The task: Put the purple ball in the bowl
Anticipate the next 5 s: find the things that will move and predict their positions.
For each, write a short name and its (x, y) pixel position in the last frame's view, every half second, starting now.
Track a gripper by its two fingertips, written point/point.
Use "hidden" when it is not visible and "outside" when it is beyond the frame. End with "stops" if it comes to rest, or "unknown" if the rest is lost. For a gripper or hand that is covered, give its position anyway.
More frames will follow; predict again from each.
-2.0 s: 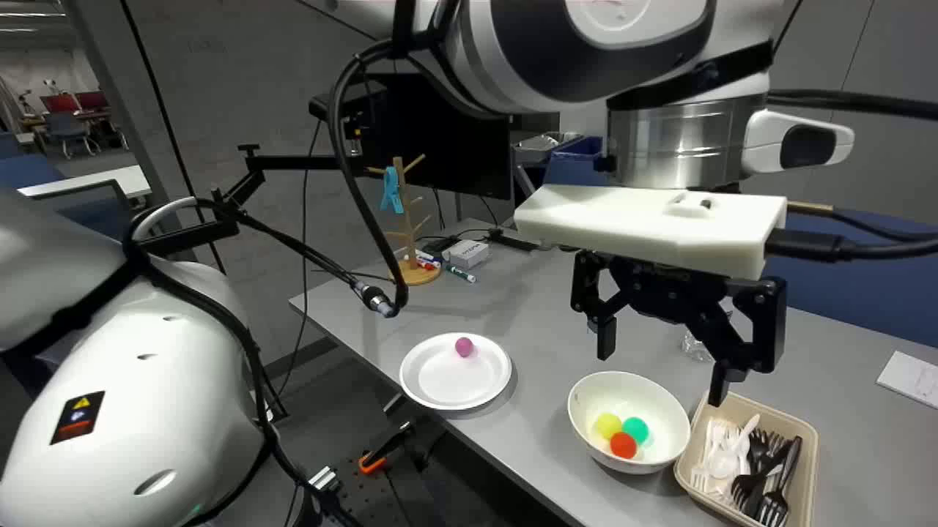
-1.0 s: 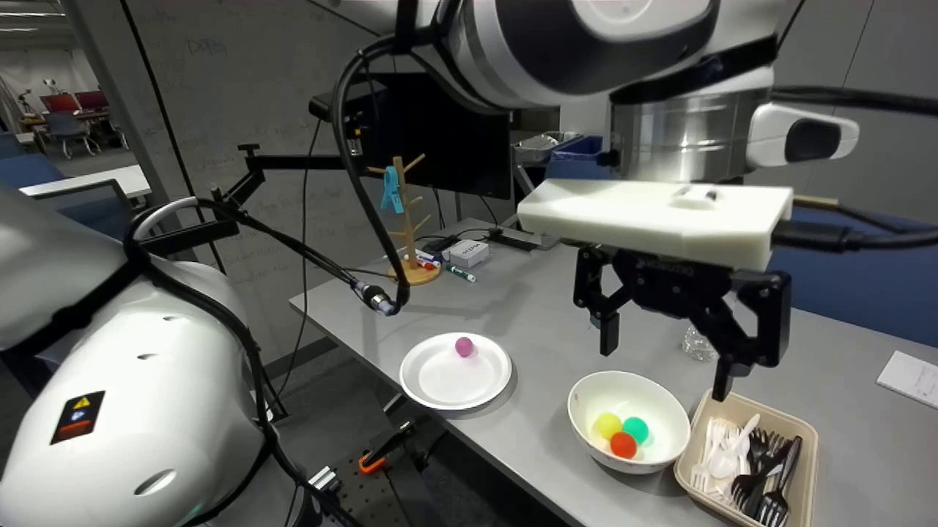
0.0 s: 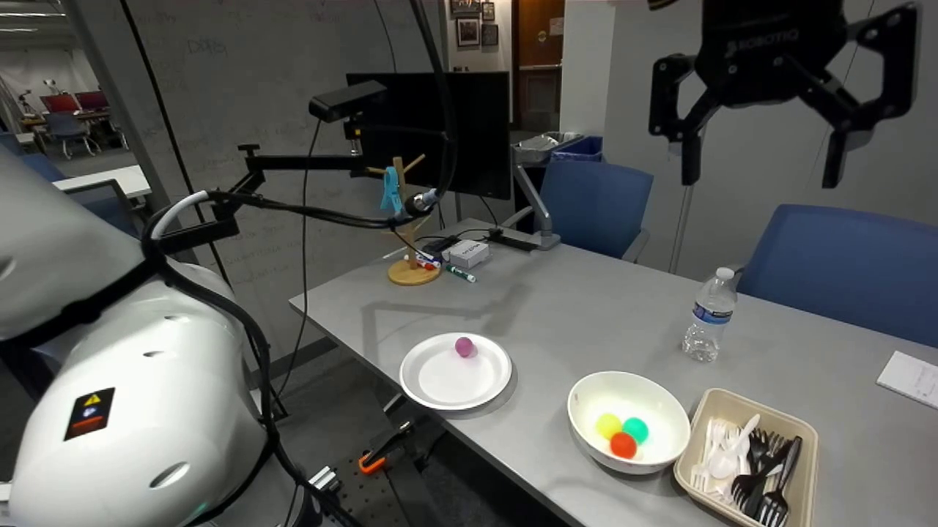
gripper: (835, 184)/(702, 184) (702, 210)/(615, 204) (583, 239)/(528, 224) (559, 254)/(508, 238) (537, 271)/(492, 253) (501, 301)/(467, 281) (496, 308)/(471, 281) (495, 311)/(471, 284) (485, 319)/(464, 292) (474, 336)/(455, 309) (477, 346)/(459, 319)

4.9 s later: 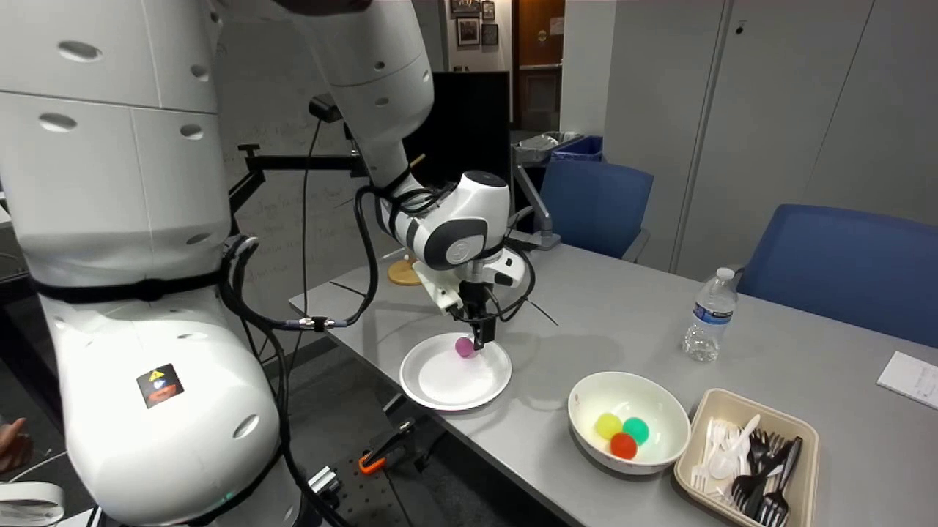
purple ball: (465, 347) (465, 347) (465, 348) (467, 347) (476, 339) (503, 329) (524, 331) (544, 338) (598, 376) (623, 407) (624, 419)
gripper: (477, 346)/(459, 319) (473, 348)/(455, 321) (474, 357)/(458, 332) (471, 355)/(463, 343) (480, 349)/(472, 336) (512, 337)/(500, 326) (523, 335)/(510, 324) (550, 344)/(535, 333) (624, 388)/(607, 373) (636, 422)/(623, 402) (646, 436)/(622, 395)

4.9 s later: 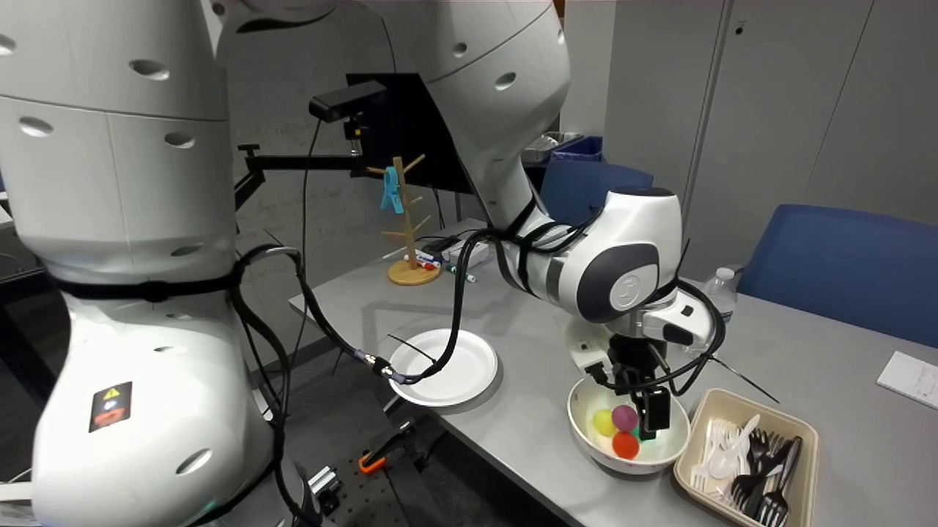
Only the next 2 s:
gripper: (646, 436)/(622, 396) (644, 437)/(620, 395) (645, 435)/(620, 394) (648, 432)/(622, 391) (637, 394)/(608, 356)

